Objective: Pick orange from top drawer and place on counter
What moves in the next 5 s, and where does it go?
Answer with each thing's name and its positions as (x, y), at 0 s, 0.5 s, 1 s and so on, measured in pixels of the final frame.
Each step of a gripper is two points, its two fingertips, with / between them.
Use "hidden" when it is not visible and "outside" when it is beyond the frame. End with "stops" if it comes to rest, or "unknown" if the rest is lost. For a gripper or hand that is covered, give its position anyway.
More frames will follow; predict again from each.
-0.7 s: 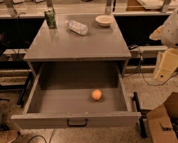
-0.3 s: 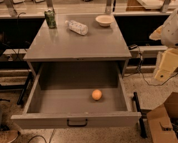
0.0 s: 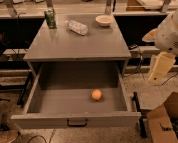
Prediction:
robot gripper: (142, 40)/(149, 83) (117, 49)/(124, 89) (104, 57)/(112, 95) (102, 63)/(109, 98) (107, 68)/(109, 99) (105, 73)/(105, 101) (102, 76)/(100, 103) (98, 79)/(95, 105) (96, 83)/(93, 105) (94, 88)/(92, 102) (94, 88)/(93, 98)

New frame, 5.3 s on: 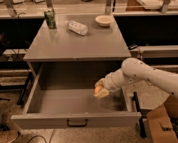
orange: (100, 91) (104, 82) (108, 74) (110, 67) (107, 62) (105, 49) (106, 41) (105, 39) (103, 39) (101, 39) (100, 40)
robot gripper: (95, 86)/(94, 96) (98, 78)/(98, 88) (102, 70)/(103, 80) (103, 63)/(105, 74) (101, 58)/(102, 68) (100, 44)/(100, 54) (102, 35)/(100, 44) (101, 34)/(98, 42) (100, 34)/(97, 41) (99, 34)/(95, 42) (99, 35)/(94, 44)

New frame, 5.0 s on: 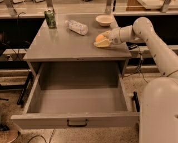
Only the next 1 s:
robot gripper: (99, 35)/(94, 44) (101, 32)/(95, 47) (103, 30)/(96, 51)

